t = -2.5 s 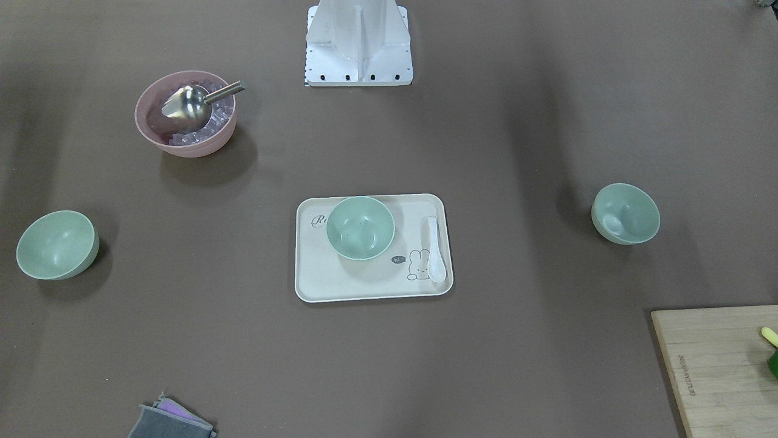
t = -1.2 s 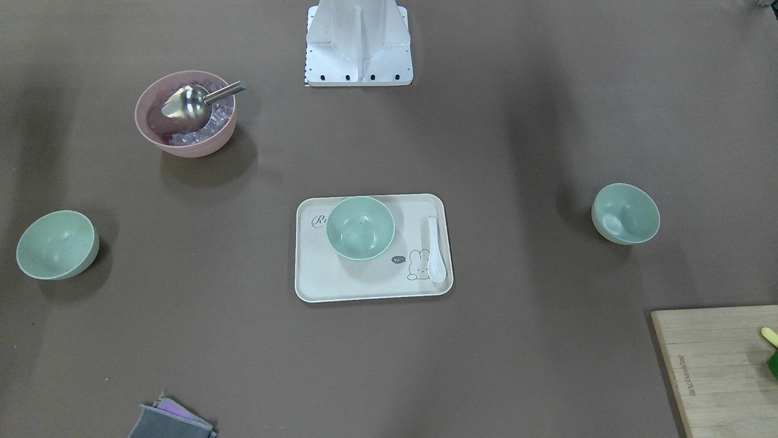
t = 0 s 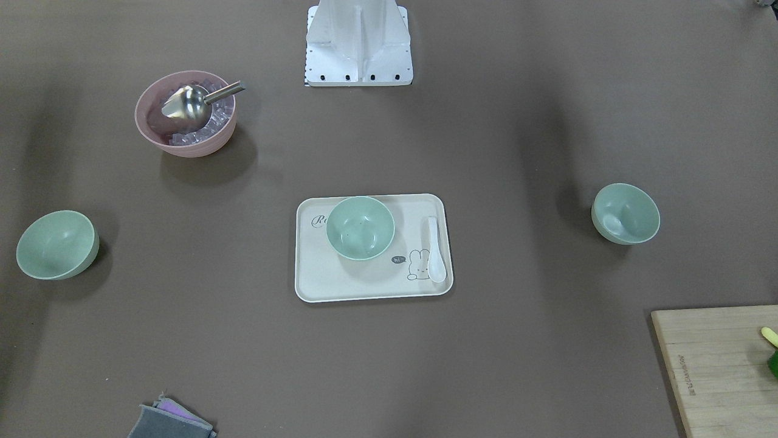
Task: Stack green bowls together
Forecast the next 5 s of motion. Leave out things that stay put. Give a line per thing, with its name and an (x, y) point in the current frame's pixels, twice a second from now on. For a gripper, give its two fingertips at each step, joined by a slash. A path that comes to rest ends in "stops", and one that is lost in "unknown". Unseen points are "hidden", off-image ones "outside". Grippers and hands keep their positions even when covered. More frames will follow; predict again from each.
green bowl: (626, 214) (626, 214) (626, 214) (626, 214) (626, 214) (626, 214) (626, 214) (624, 214) (609, 217) (567, 224) (511, 223)
robot's left gripper: outside outside (754, 202)/(711, 199) (690, 224)/(648, 223) (677, 228)/(641, 225) (672, 223)/(645, 220) (664, 221)/(643, 218) (655, 221)/(650, 220) (647, 223)/(645, 223) (617, 238)/(615, 237) (540, 232)/(537, 232)
robot's right gripper: outside outside (26, 217)/outside (29, 217)/outside stops

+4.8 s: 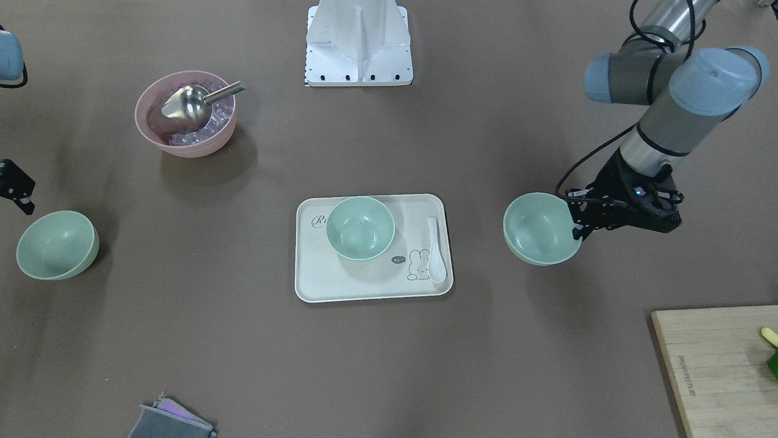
green bowl: (542, 229) (464, 214) (389, 202) (365, 214) (359, 220) stops
robot's left gripper: (576, 238)/(573, 238) (484, 219)/(482, 219) (417, 207)/(415, 207) (395, 216)/(393, 216) (393, 228)/(391, 228) stops

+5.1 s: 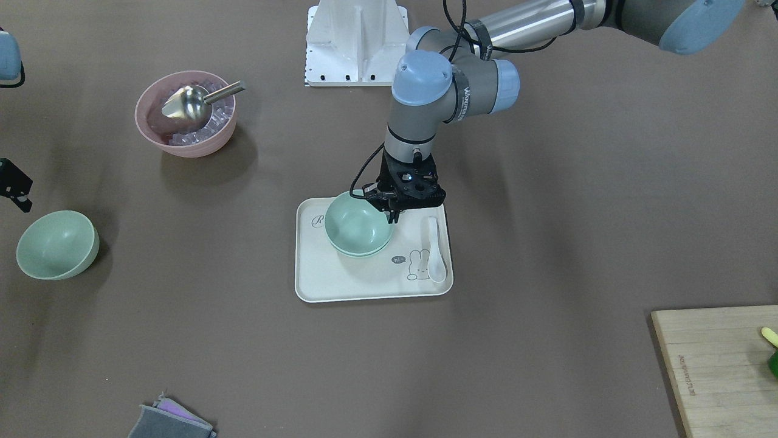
robot's left gripper: (391, 226)/(389, 227) (390, 226)/(388, 226) (400, 221)/(373, 223) (435, 202)/(388, 201) (589, 201)/(538, 195) (718, 197)/(671, 199) (733, 192)/(686, 196) stops
robot's right gripper: (26, 209)/outside (26, 209)/outside (26, 210)/outside (26, 210)/outside (23, 212)/outside (27, 230)/outside (23, 240)/outside (20, 241)/outside (32, 242)/(3, 242) (29, 240)/(6, 240) (25, 243)/(13, 243)

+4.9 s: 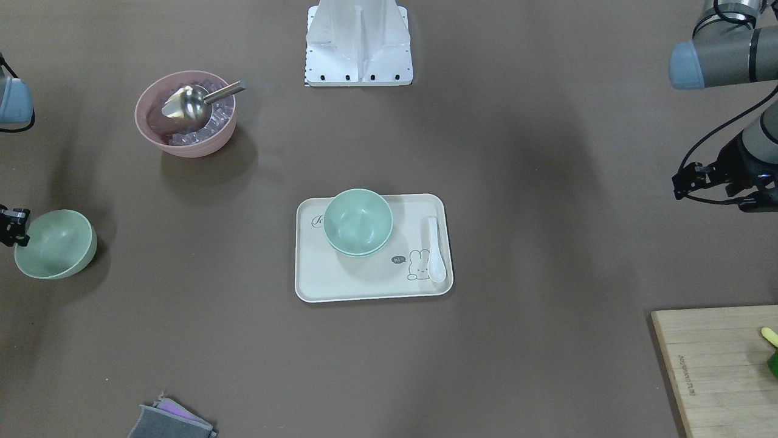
green bowl: (56, 245) (57, 244) (59, 244) (75, 244) (133, 244) (191, 245) (254, 236) (300, 224) (320, 220) (339, 216) (352, 214)
robot's left gripper: (727, 192)/(680, 195) (727, 193)/(680, 195) (726, 193)/(679, 196) (725, 193)/(678, 196) (719, 191)/(673, 193) (729, 184)/(685, 187) outside/(755, 174) outside/(766, 171) stops
robot's right gripper: (25, 243)/(13, 243) (27, 245)/(15, 245) (26, 246)/(15, 246) (25, 246)/(22, 246) (53, 252)/(51, 252) (142, 249)/(140, 249) (227, 232)/(225, 232) (277, 212)/(275, 212) (302, 200)/(300, 199) (315, 204)/(313, 203) (320, 206)/(318, 206)

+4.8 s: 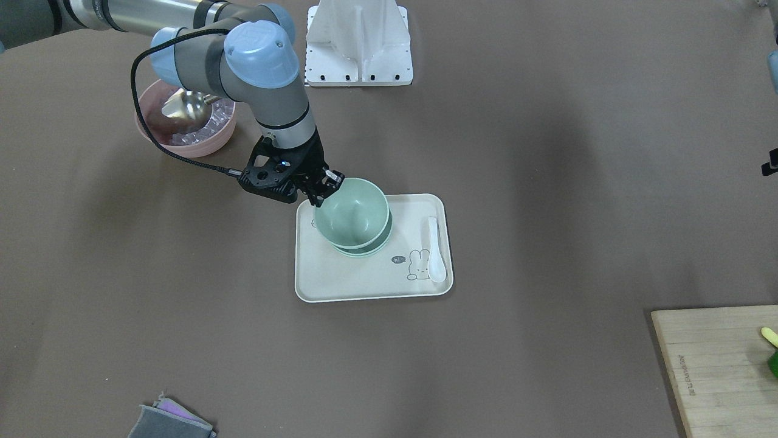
robot's left gripper: outside/(765, 169) outside/(765, 169) outside/(764, 169) outside/(764, 169) outside/(764, 169) outside/(764, 169) outside/(763, 169) outside/(763, 169) outside/(772, 165) outside outside
robot's right gripper: (318, 206)/(316, 205) (320, 207)/(318, 206) (321, 206)/(319, 206) (322, 206)/(320, 205) (323, 208)/(321, 208) (323, 211)/(321, 210) (331, 213)/(317, 210) (324, 223)/(280, 218) (173, 251)/(120, 254) outside outside

